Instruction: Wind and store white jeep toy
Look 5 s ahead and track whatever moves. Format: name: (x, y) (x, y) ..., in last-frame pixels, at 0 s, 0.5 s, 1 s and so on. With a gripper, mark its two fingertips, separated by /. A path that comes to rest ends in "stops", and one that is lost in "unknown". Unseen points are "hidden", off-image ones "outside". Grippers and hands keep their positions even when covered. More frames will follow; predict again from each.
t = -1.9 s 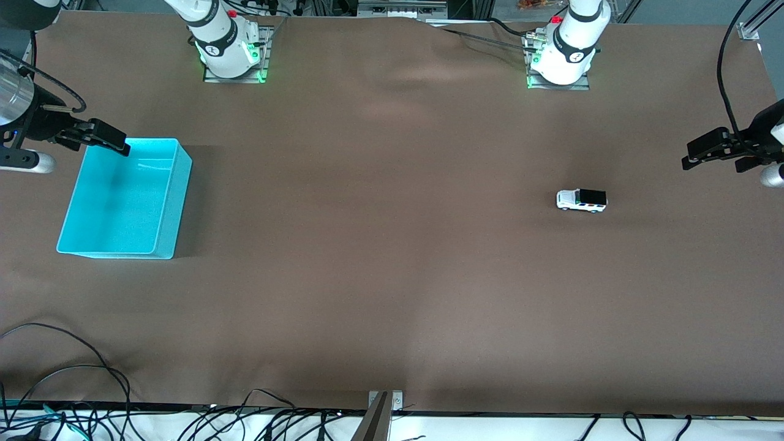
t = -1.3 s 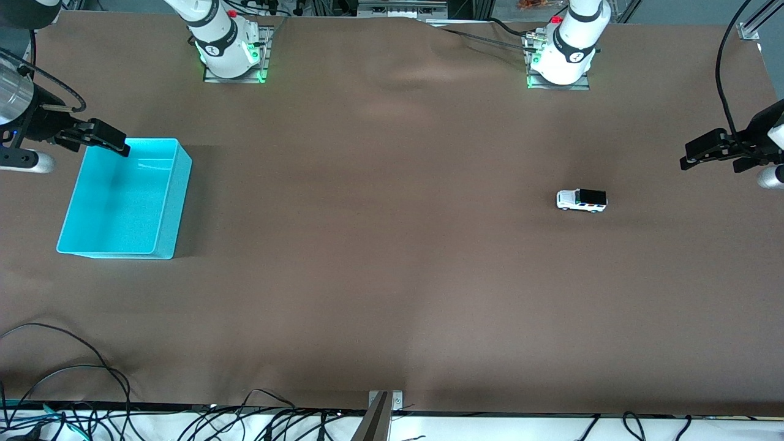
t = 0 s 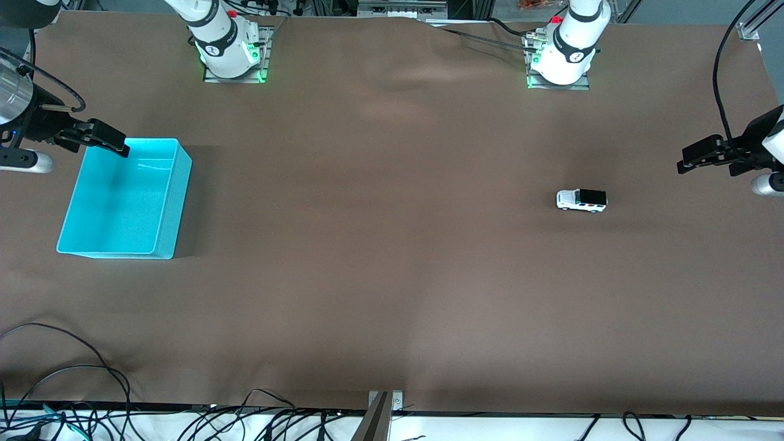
white jeep toy: (582, 200) (582, 200) (582, 200) (582, 200) (582, 200) (582, 200) (582, 200) (582, 200) (583, 200) (582, 203) (562, 202)
robot's left gripper: (681, 168)/(729, 170) (680, 169)/(728, 171) (671, 187)/(709, 166) (653, 201)/(672, 163) (635, 213)/(638, 174) (618, 211)/(614, 177) (605, 214)/(599, 182) (595, 219)/(590, 189) (589, 214)/(585, 187) (586, 210)/(584, 194) (565, 211)/(564, 195)

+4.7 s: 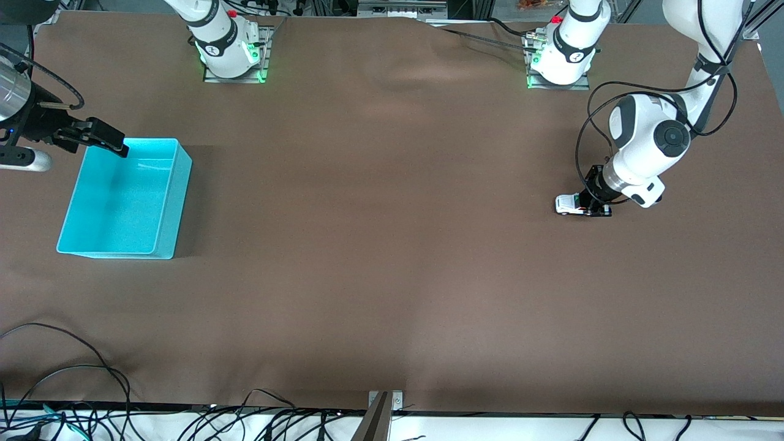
white jeep toy: (582, 205) (549, 200) (540, 200) (556, 201) (586, 205) (610, 206) (625, 208) (615, 206) (582, 203) (524, 201) (447, 196)
robot's left gripper: (585, 212)/(583, 197) (549, 206)/(547, 191) (544, 206)/(542, 191) (560, 209)/(559, 193) (590, 211)/(588, 196) (616, 213)/(614, 198) (630, 216)/(628, 198) (652, 226)/(647, 197) (674, 231)/(674, 200) (710, 233)/(724, 201) (735, 222)/(768, 197)

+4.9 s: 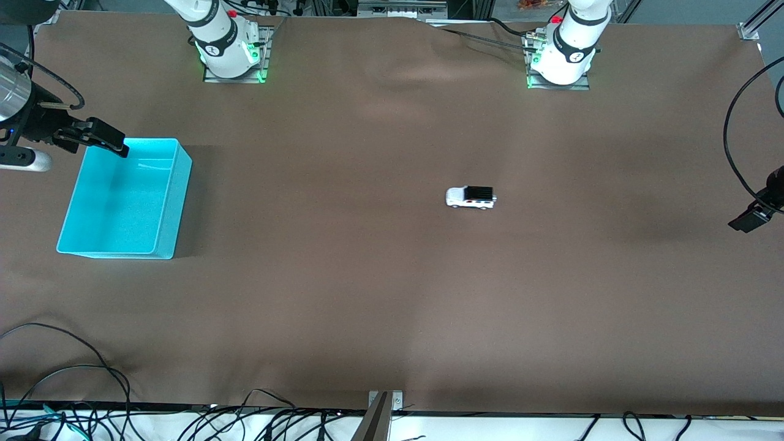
white jeep toy: (470, 197) (384, 192) (299, 189) (220, 185) (209, 185) stops
robot's left gripper: (734, 225)/(760, 197) (741, 212)/(780, 192) (726, 204)/(771, 191) (728, 197)/(775, 192) (733, 191)/(781, 188) (729, 191)/(777, 189) (708, 186)/(759, 185) (700, 178)/(751, 177) stops
robot's right gripper: (79, 149)/(124, 152) (79, 149)/(124, 152) (84, 148)/(130, 151) (87, 148)/(134, 150) (88, 148)/(134, 150) (91, 148)/(137, 150) (100, 157)/(145, 159) (140, 183)/(180, 184) (173, 190)/(208, 191) (187, 179)/(218, 187) (197, 167)/(220, 187)

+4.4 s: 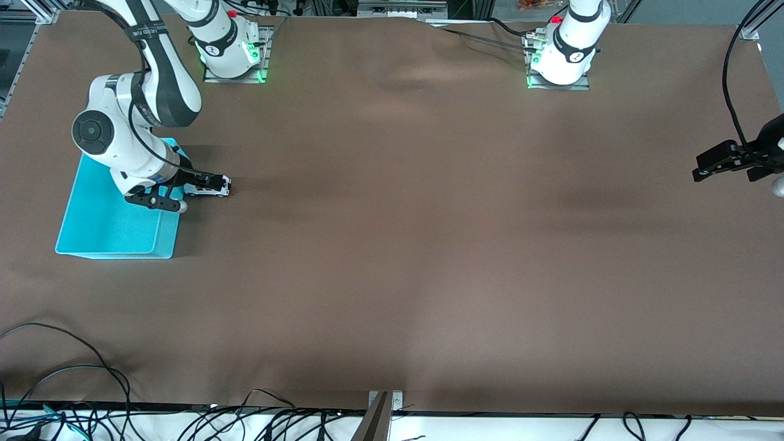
white jeep toy: (208, 185) (208, 185) (208, 185) (208, 185) (208, 185) (208, 186) (207, 190) (205, 192) (203, 194) (167, 189) (118, 178)
robot's right gripper: (186, 180)/(218, 187) (195, 168)/(220, 187) (203, 163)/(219, 188) (202, 166)/(211, 193) (202, 169)/(208, 196) (208, 174)/(214, 200) (210, 183)/(212, 198) (208, 185)/(211, 199) (205, 186)/(211, 201) (163, 180)/(176, 190) (114, 169)/(130, 177)

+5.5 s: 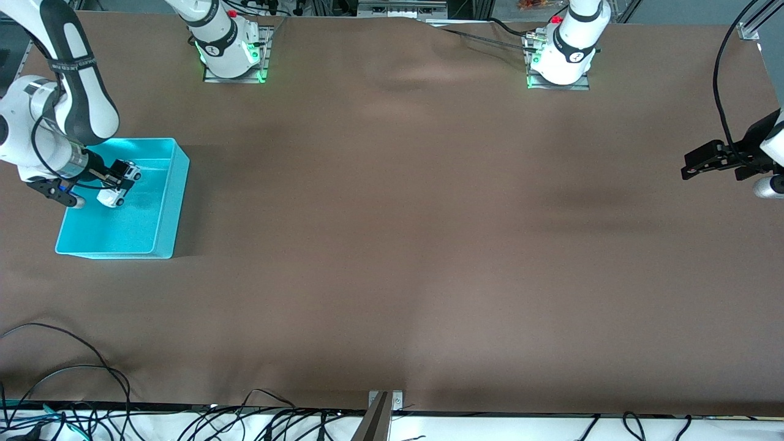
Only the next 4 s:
robot's right gripper: (116, 176)/(131, 184) (127, 182)/(141, 190) (123, 181)/(143, 192) (110, 170)/(136, 186) (96, 165)/(124, 180) (89, 163)/(123, 177) (89, 143)/(129, 154) (82, 141)/(124, 151) (79, 142)/(122, 150)

